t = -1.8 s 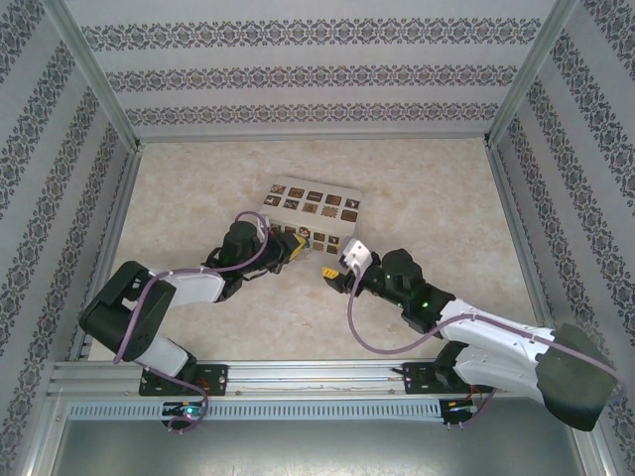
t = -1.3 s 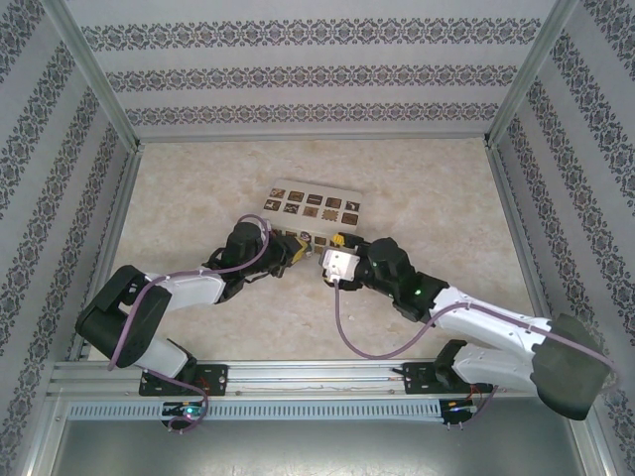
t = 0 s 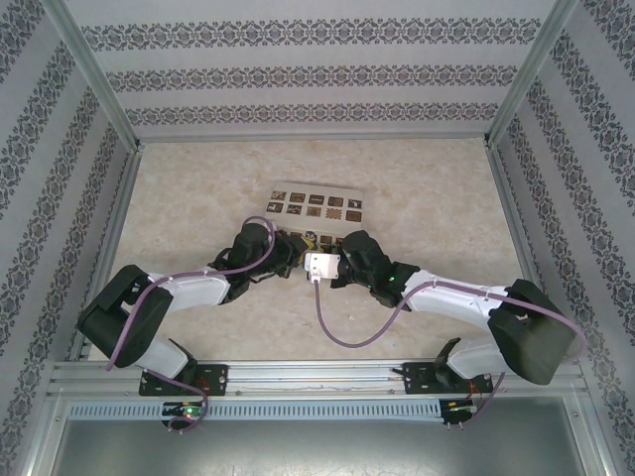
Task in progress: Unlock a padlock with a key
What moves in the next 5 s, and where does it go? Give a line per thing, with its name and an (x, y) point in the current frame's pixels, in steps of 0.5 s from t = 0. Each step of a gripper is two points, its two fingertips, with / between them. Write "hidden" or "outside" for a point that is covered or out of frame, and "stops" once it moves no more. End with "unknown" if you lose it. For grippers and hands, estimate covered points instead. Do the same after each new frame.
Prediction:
small blue padlock: (310, 248) (310, 248) (309, 247) hidden (312, 245) (314, 248) (315, 249) (315, 250) (316, 250) (320, 251) (325, 252)
robot's left gripper: (313, 244)/(313, 244) (313, 244)/(313, 243) (312, 244)/(312, 243) (312, 240)/(312, 239) (312, 241)/(312, 241) (315, 249)/(315, 249) (315, 249)/(315, 248) (316, 252)/(318, 247) (310, 256)/(315, 244) (279, 247)/(288, 235) (252, 244)/(265, 233)
robot's right gripper: (317, 256)/(318, 250) (316, 252)/(317, 249) (315, 252)/(315, 249) (315, 247)/(315, 247) (315, 249)/(315, 249) (317, 257)/(317, 257) (318, 256)/(318, 256) (317, 257)/(317, 257) (319, 258)/(319, 258) (326, 259)/(327, 258) (330, 259)/(330, 259)

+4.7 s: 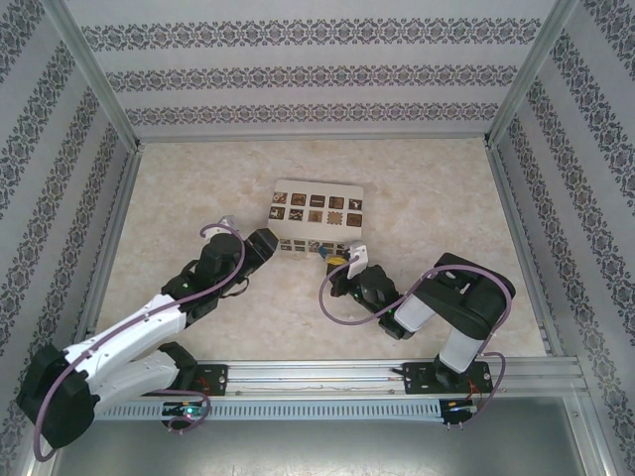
small silver key: (329, 259) (334, 260) (331, 261) (316, 266) (308, 264) (308, 264) (308, 264) (310, 261) (317, 256) (323, 254) (323, 254)
robot's left gripper: (263, 244)/(274, 233) (250, 245)/(264, 234) (248, 244)/(263, 233) (241, 242)/(258, 228) (235, 234)/(256, 218) (253, 223)/(274, 209) (271, 226)/(288, 215) (276, 227)/(289, 216) (281, 230)/(292, 220) (282, 234)/(293, 224) (278, 238)/(291, 227)
robot's right gripper: (328, 259)/(328, 259) (333, 260)/(333, 260) (334, 260)/(334, 260) (335, 251)/(343, 257) (350, 234)/(375, 240) (349, 248)/(371, 255) (337, 241)/(359, 249) (338, 232)/(358, 241) (338, 220)/(358, 230) (335, 211)/(353, 221) (340, 213)/(358, 223)

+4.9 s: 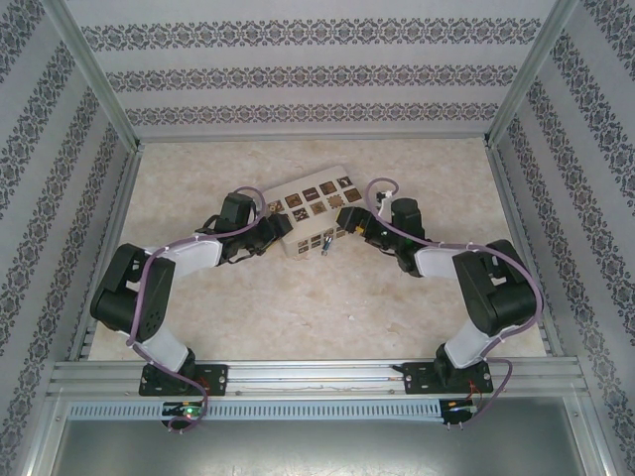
robot's left gripper: (279, 237)/(293, 226) (265, 231)/(281, 220) (265, 221)/(279, 214) (297, 208)/(307, 202) (303, 216)/(313, 210) stops
robot's right gripper: (337, 213)/(355, 222) (349, 222)/(368, 230) (352, 232)/(371, 239) (346, 234)/(359, 240) (336, 239)/(347, 244) (326, 233)/(337, 236) (322, 232)/(333, 235) (320, 233)/(328, 235) (321, 235)/(327, 236) (324, 236)/(327, 236) (327, 235)/(327, 235)

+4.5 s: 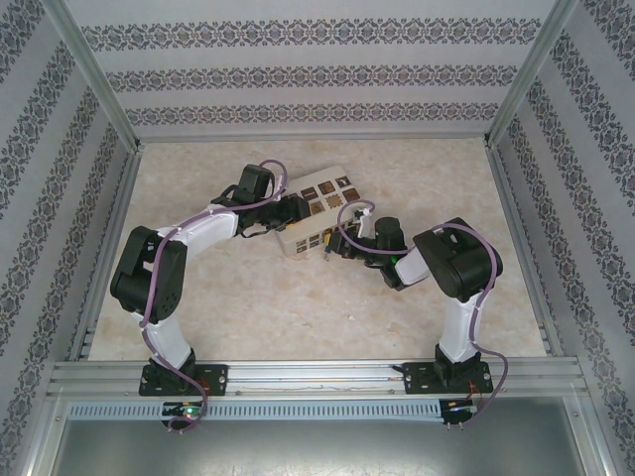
small blue padlock: (327, 247) (329, 246) (330, 245) (330, 242) (329, 239) (331, 233) (336, 226) (348, 229) (356, 248) (361, 284) (358, 299)
small silver key: (326, 257) (327, 255) (327, 254) (327, 251) (326, 247) (328, 242) (332, 235) (344, 238) (354, 257) (361, 294) (359, 309)
robot's left gripper: (303, 218)/(313, 212) (303, 218)/(313, 212) (305, 223)/(315, 218) (310, 226)/(320, 221) (311, 226)/(320, 221) (311, 226)/(321, 221) (311, 226)/(321, 221) (305, 226)/(317, 220) (262, 221)/(279, 215) (226, 229)/(253, 220) (221, 237)/(248, 227)
robot's right gripper: (324, 235)/(327, 236) (327, 235)/(327, 235) (330, 235)/(331, 235) (333, 231)/(333, 231) (334, 227)/(334, 227) (333, 223)/(333, 223) (342, 215)/(342, 215) (354, 218)/(354, 218) (360, 236)/(360, 236) (361, 270)/(361, 270) (359, 305)/(359, 305)

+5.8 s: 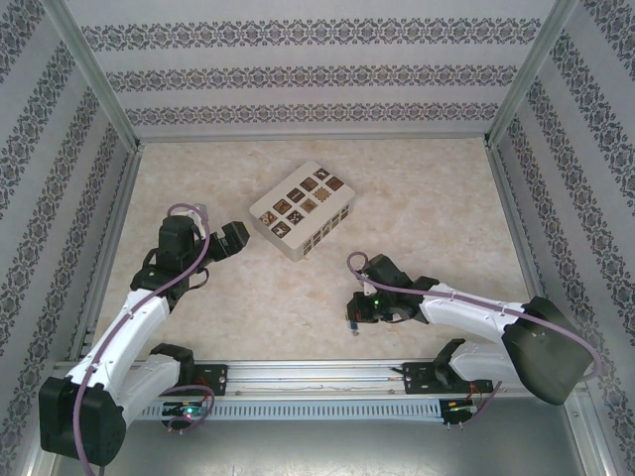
robot's left gripper: (217, 238)/(244, 227) (217, 239)/(243, 226) (217, 239)/(243, 226) (202, 232)/(229, 218) (169, 219)/(199, 201) (149, 220)/(185, 205) (152, 232)/(188, 219) (150, 230)/(186, 218) (154, 233)/(191, 223) (159, 237)/(195, 228) (177, 225)/(211, 221)
robot's right gripper: (348, 313)/(348, 313) (349, 315)/(353, 315) (356, 305)/(365, 305) (376, 264)/(391, 264) (407, 228)/(439, 232) (408, 223)/(443, 223) (405, 218)/(439, 216) (406, 218)/(440, 216) (411, 211)/(445, 210) stops

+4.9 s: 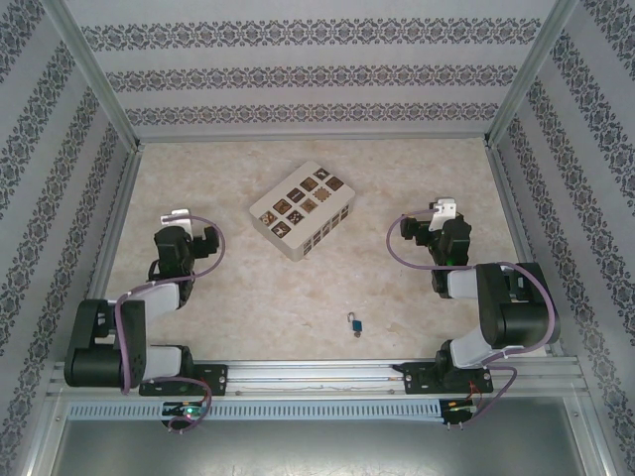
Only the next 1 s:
robot's left gripper: (174, 228)/(208, 223) (189, 228)/(221, 226) (188, 217)/(221, 216)

